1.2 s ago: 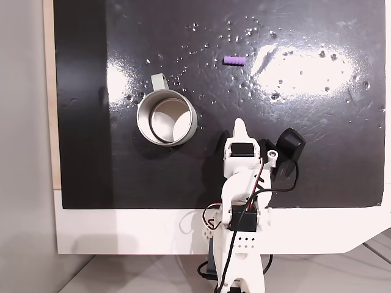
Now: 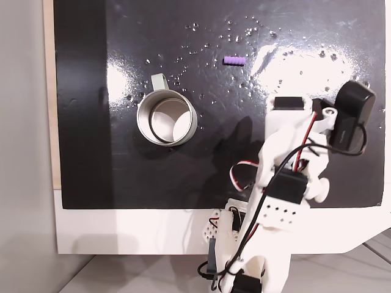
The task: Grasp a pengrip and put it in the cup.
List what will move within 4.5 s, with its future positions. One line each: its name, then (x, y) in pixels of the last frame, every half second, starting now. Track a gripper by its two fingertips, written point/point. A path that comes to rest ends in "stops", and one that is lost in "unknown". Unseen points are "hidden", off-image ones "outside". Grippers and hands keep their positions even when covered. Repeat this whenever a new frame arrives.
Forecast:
gripper: (284, 89)/(284, 89) (304, 64)/(304, 64) (281, 60)/(281, 60) (277, 50)/(277, 50) (245, 55)/(244, 39) (238, 72)/(236, 58) (239, 75)/(239, 75) (246, 86)/(246, 86) (192, 97)/(192, 96) (163, 118)/(163, 118)

